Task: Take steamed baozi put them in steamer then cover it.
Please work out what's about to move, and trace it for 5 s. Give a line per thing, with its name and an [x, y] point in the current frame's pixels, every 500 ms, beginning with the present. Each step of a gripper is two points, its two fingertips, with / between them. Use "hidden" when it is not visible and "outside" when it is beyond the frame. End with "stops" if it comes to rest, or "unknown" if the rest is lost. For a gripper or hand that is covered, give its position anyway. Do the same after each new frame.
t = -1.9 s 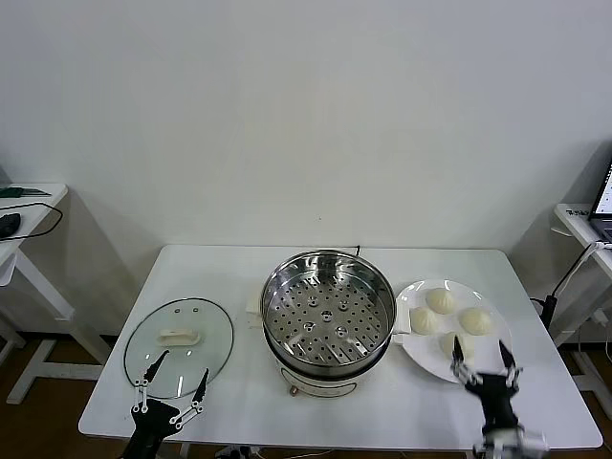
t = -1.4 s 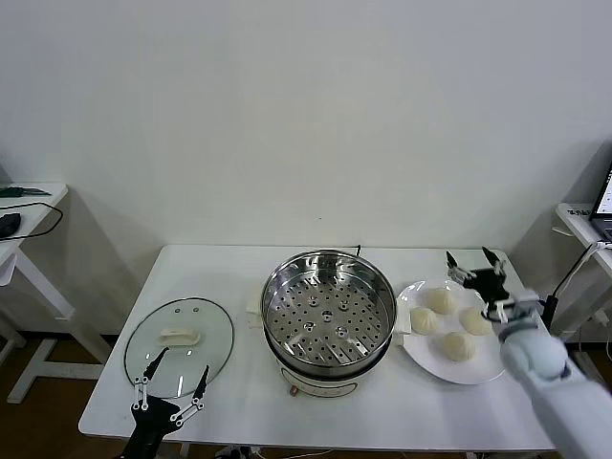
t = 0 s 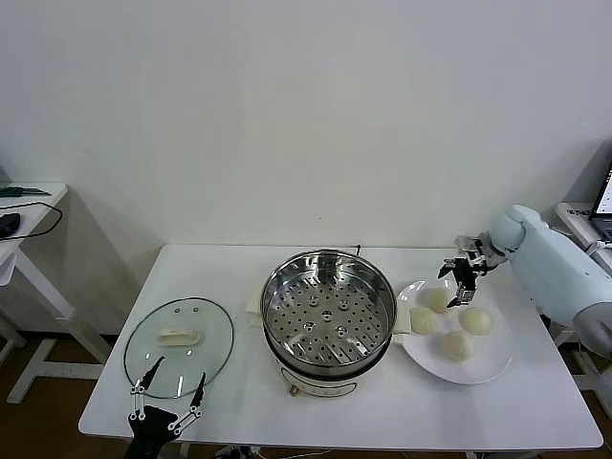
white baozi: [441, 300] [439, 300] [435, 300] [408, 263] [376, 239] [339, 268] [330, 284] stops
robot's right gripper: [442, 280]/[451, 309] [440, 285]/[448, 311] [438, 285]/[445, 306] [407, 237]/[424, 260] [341, 243]/[369, 255] [321, 279]/[351, 284] [314, 287]/[345, 291] [328, 266]/[363, 279] [407, 255]/[429, 286] [432, 284]/[445, 316] [425, 300]/[436, 331]

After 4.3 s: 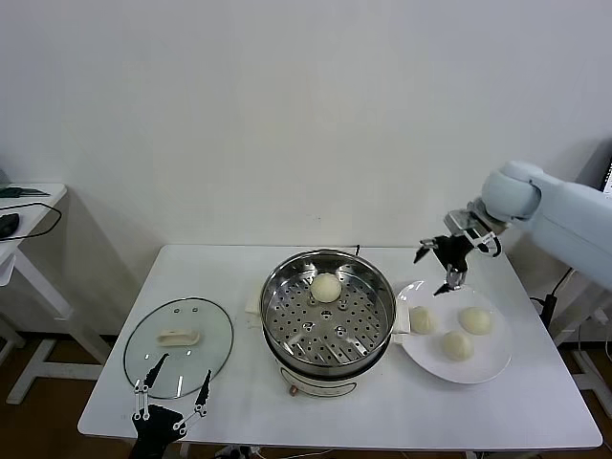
white baozi: [424, 320] [423, 320] [422, 320] [420, 320] [421, 285] [379, 267] [328, 277] [299, 300] [292, 313] stops
robot's right gripper: [429, 275]/[445, 307] [428, 295]/[440, 326] [421, 305]/[432, 335] [422, 305]/[430, 329] [415, 261]/[426, 284] [358, 251]/[372, 277] [312, 273]/[325, 299] [293, 293]/[305, 318] [289, 301]/[304, 331] [309, 280]/[327, 314] [408, 256]/[426, 291]

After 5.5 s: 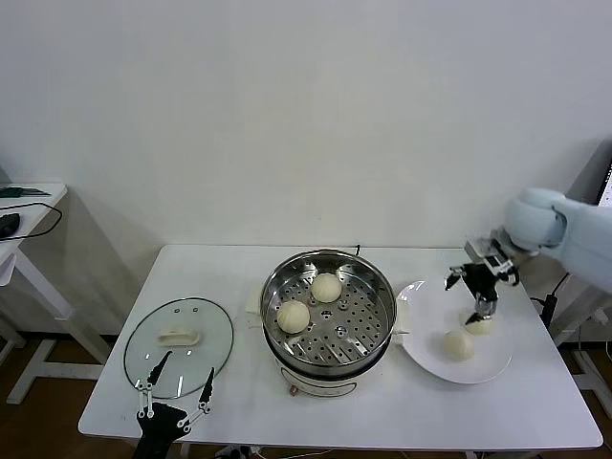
white baozi: [458, 346] [458, 346] [458, 346] [457, 340] [431, 322] [372, 298] [339, 307] [334, 331] [332, 340] stops
robot's right gripper: [455, 301]/[474, 335] [459, 319]/[475, 353] [454, 329]/[469, 361] [455, 332]/[467, 358] [420, 282]/[437, 306] [346, 275]/[374, 289] [322, 316]/[353, 317] [320, 338]/[352, 333] [318, 348]/[353, 339] [318, 321]/[359, 320] [393, 246]/[420, 276]

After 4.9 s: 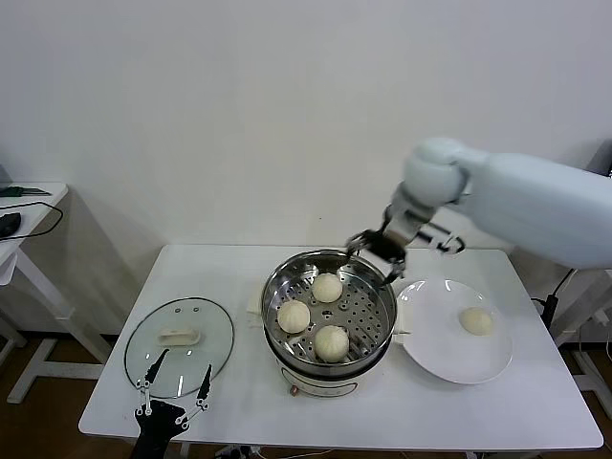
white baozi: [476, 320] [476, 320] [476, 320] [473, 316] [458, 292] [442, 268] [376, 266] [361, 297] [358, 306] stops
robot's right gripper: [370, 253]/[401, 280] [458, 262]/[475, 294] [480, 296]/[492, 327] [475, 307]/[485, 338] [478, 307]/[486, 331] [440, 259]/[450, 283] [369, 262]/[385, 288] [358, 291]/[375, 316] [355, 298]/[371, 321] [346, 293]/[367, 325] [332, 264]/[346, 301]

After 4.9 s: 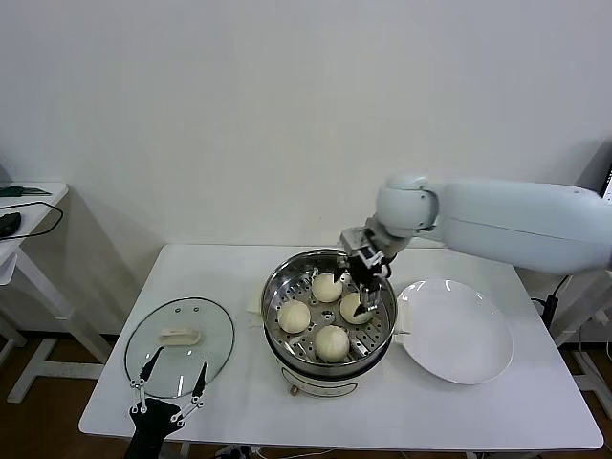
glass lid with white handle: [179, 347] [179, 347] [179, 347] [179, 347] [179, 347] [179, 347] [178, 347] [176, 344] [173, 341] [170, 310] [198, 280]
robot's left gripper: [160, 348]/[206, 363] [155, 328]/[201, 343] [139, 302]/[183, 316] [141, 307]/[172, 325] [157, 324]/[174, 344] [167, 321]/[180, 342] [169, 311]/[182, 331] [172, 307]/[183, 323] [176, 315]/[179, 319] [157, 288]/[160, 291] [180, 235]/[183, 238]
robot's right gripper: [336, 277]/[354, 313] [344, 178]/[330, 216] [426, 183]/[390, 200] [485, 270]/[445, 271] [501, 295]/[459, 292] [502, 305]/[460, 301] [500, 306]/[459, 302] [499, 304]/[458, 300] [497, 301]/[455, 298] [494, 298]/[453, 295] [493, 297]/[452, 294]

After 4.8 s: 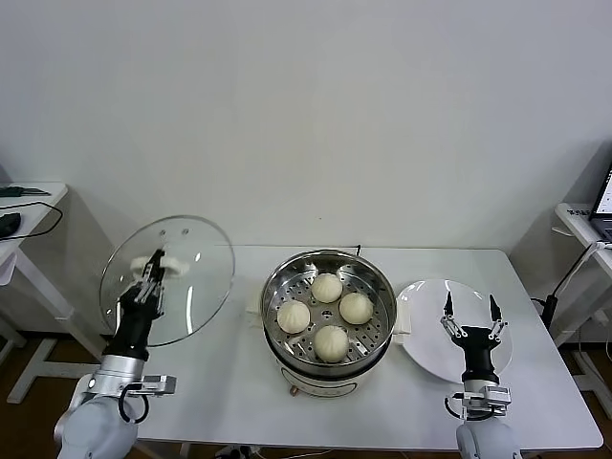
glass lid with white handle: [167, 280] [244, 280] [296, 289] [323, 298] [332, 302] [331, 304] stops
robot's left gripper: [158, 252]/[161, 255] [232, 235]/[235, 238] [296, 250]/[297, 254] [324, 259]/[325, 263] [336, 264]/[336, 267] [338, 267]/[338, 271] [338, 269]/[338, 273] [339, 271]/[338, 274] [338, 272]/[338, 279] [335, 264]/[335, 286] [312, 268]/[317, 296]
robot's right gripper: [494, 297]/[452, 294] [493, 299]/[452, 295] [489, 299]/[448, 295] [484, 299]/[445, 296] [484, 299]/[444, 296] [484, 299]/[444, 295] [482, 299]/[443, 295] [483, 298]/[443, 295] [483, 298]/[443, 295] [480, 297]/[441, 294] [478, 290]/[438, 288]

